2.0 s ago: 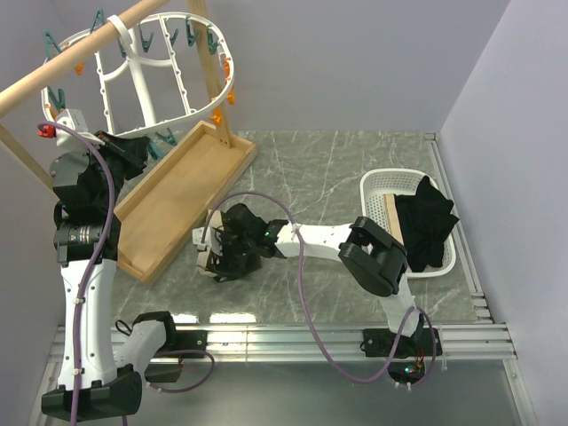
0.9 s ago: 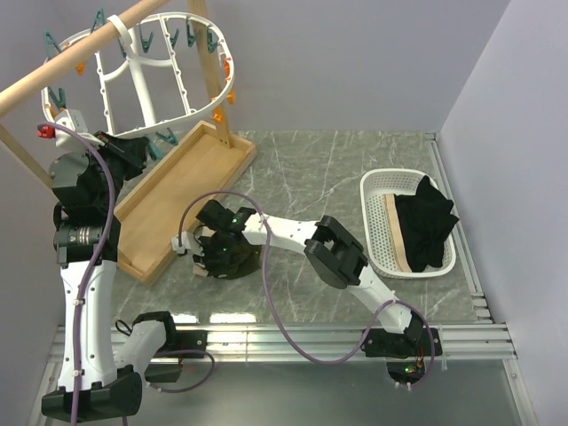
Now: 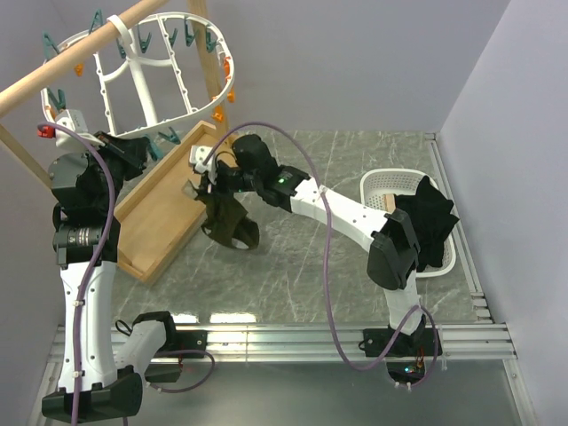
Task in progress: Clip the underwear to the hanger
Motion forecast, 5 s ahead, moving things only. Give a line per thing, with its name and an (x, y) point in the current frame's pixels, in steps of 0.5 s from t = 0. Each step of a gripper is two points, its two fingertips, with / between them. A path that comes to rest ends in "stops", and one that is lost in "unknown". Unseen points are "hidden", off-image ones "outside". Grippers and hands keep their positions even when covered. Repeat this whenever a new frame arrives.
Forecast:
olive green underwear: (226, 217) (210, 198) (217, 197) (292, 248) stops
robot's left gripper: (145, 139)/(146, 139) (155, 152)/(155, 152) (144, 166)/(158, 161) (145, 146)/(157, 143) (139, 107)/(148, 104) (125, 95)/(135, 94) (110, 129)/(114, 127) (116, 113)/(119, 112) (115, 105)/(129, 101) (132, 158)/(141, 155) (136, 153)/(145, 149)
robot's right gripper: (197, 191)/(197, 191) (182, 171)/(182, 171) (188, 178)/(188, 178) (249, 230)/(255, 206) (249, 228)/(256, 203) (248, 222)/(257, 197) (248, 221)/(257, 195) (249, 220)/(258, 194) (243, 215)/(253, 190) (206, 169)/(217, 143) (196, 167)/(206, 142)

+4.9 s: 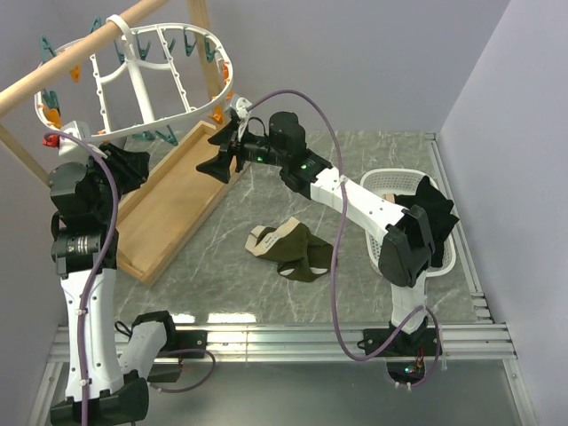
robot's left gripper: (138, 156)/(146, 153) (131, 140)/(138, 136) (133, 137)/(136, 135) (136, 137)/(137, 136) (136, 136)/(137, 136) (137, 136)/(137, 136) (138, 137)/(139, 137) (138, 138)/(140, 137) (133, 146)/(149, 139) (134, 139)/(146, 132) (140, 136)/(146, 132)
robot's right gripper: (196, 167)/(207, 142) (195, 166)/(206, 141) (179, 171)/(188, 143) (156, 166)/(165, 141) (165, 184)/(172, 168) (153, 161)/(162, 144) (147, 160)/(155, 143) (148, 147)/(148, 147) stops

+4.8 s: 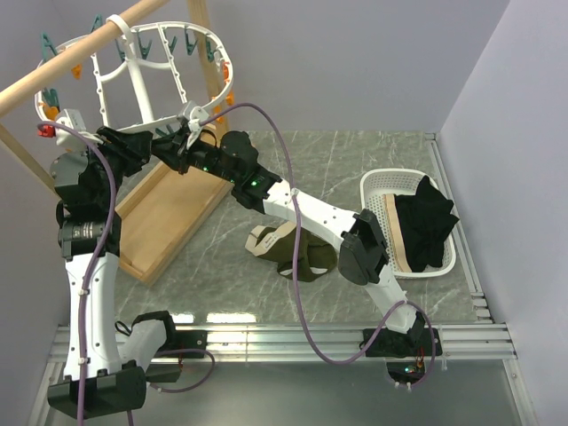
olive green underwear: (294, 249) (294, 249) (294, 249) (294, 249) (294, 250) (289, 249) (250, 222) (213, 200) (200, 197) (195, 195) (193, 193)
robot's right gripper: (146, 147)/(148, 145) (147, 166)/(157, 150) (210, 222)/(217, 207) (259, 251)/(264, 235) (262, 246)/(264, 231) (260, 243)/(260, 243) (226, 205)/(226, 205) (189, 167)/(189, 167) (181, 169)/(181, 169) (175, 168)/(175, 168) (173, 163)/(173, 163)

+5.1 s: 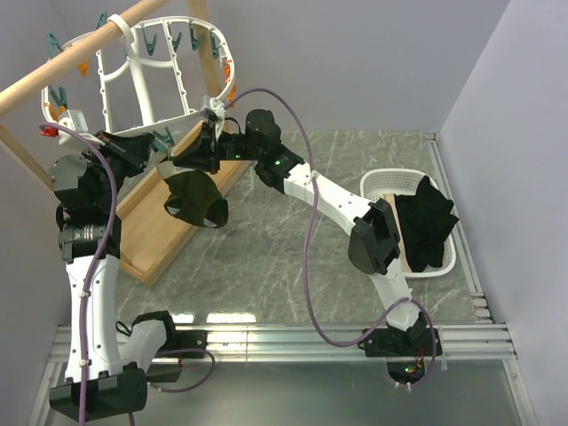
olive green underwear: (193, 193) (190, 191) (190, 191) (186, 191) (171, 192) (168, 200) (167, 201) (176, 208) (167, 203) (157, 213) (153, 214)
white round clip hanger: (138, 77) (138, 77) (137, 78) (135, 80) (130, 82) (112, 90) (109, 95) (109, 101) (108, 94) (114, 90) (116, 89)
robot's left gripper: (149, 135)/(150, 135) (150, 136)/(150, 135) (148, 140)/(154, 137) (143, 147)/(161, 137) (138, 152)/(157, 143) (129, 166)/(149, 158) (135, 169)/(162, 165) (136, 175)/(170, 174) (124, 178)/(161, 177) (151, 173)/(180, 177) (158, 155)/(179, 156)
robot's right gripper: (173, 162)/(173, 162) (169, 159)/(169, 159) (169, 160)/(169, 160) (169, 158)/(169, 158) (184, 184)/(188, 169) (215, 192)/(221, 182) (215, 188)/(221, 181) (216, 171)/(221, 164) (221, 167)/(227, 159) (222, 142)/(229, 133) (210, 143)/(214, 130)

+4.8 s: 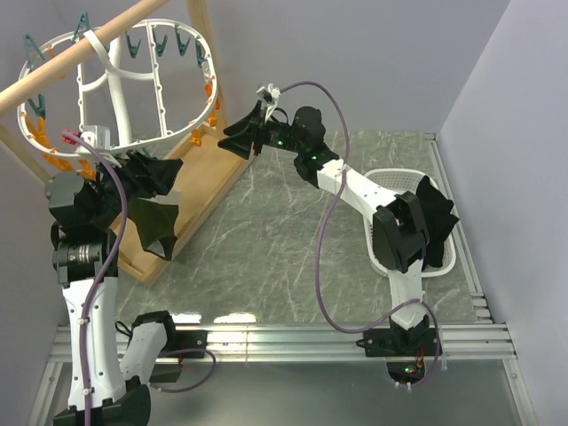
robot's left gripper: (157, 159)/(180, 159) (160, 153)/(179, 153) (171, 153)/(186, 153) (179, 151)/(190, 151) (179, 146)/(186, 145) (182, 145)/(182, 145) (180, 148)/(188, 147) (180, 145)/(186, 144) (181, 145)/(184, 144) (181, 148)/(184, 148) (185, 149)/(188, 149)
robot's right gripper: (217, 144)/(222, 132) (197, 151)/(199, 135) (191, 148)/(193, 142) (186, 149)/(188, 145) (182, 154)/(184, 149) (186, 155)/(189, 150) (186, 157)/(188, 152) (187, 156)/(190, 152) (188, 156)/(191, 152) (186, 163)/(193, 146) (194, 158)/(196, 144)

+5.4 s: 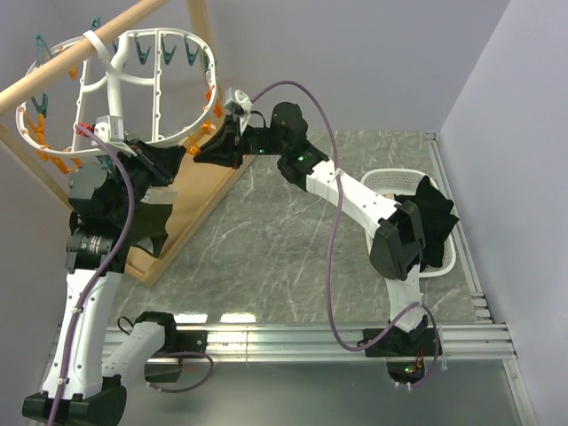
olive green underwear: (149, 214) (140, 215) (131, 210) (133, 211) (135, 212) (134, 212) (125, 209) (139, 210) (136, 210) stops
white round clip hanger: (117, 91) (117, 91) (115, 87) (113, 86) (112, 84) (110, 82) (109, 82) (115, 83) (115, 84) (114, 83) (107, 83)
robot's left gripper: (181, 147)/(184, 147) (161, 158)/(179, 153) (151, 161)/(166, 154) (152, 161)/(167, 152) (152, 160)/(166, 152) (153, 160)/(168, 151) (155, 159)/(167, 152) (158, 156)/(158, 156) (152, 162)/(167, 154) (158, 158)/(173, 150) (163, 159)/(174, 153)
robot's right gripper: (193, 156)/(193, 156) (174, 166)/(175, 164) (169, 166)/(170, 163) (170, 165)/(171, 162) (168, 168)/(170, 165) stops

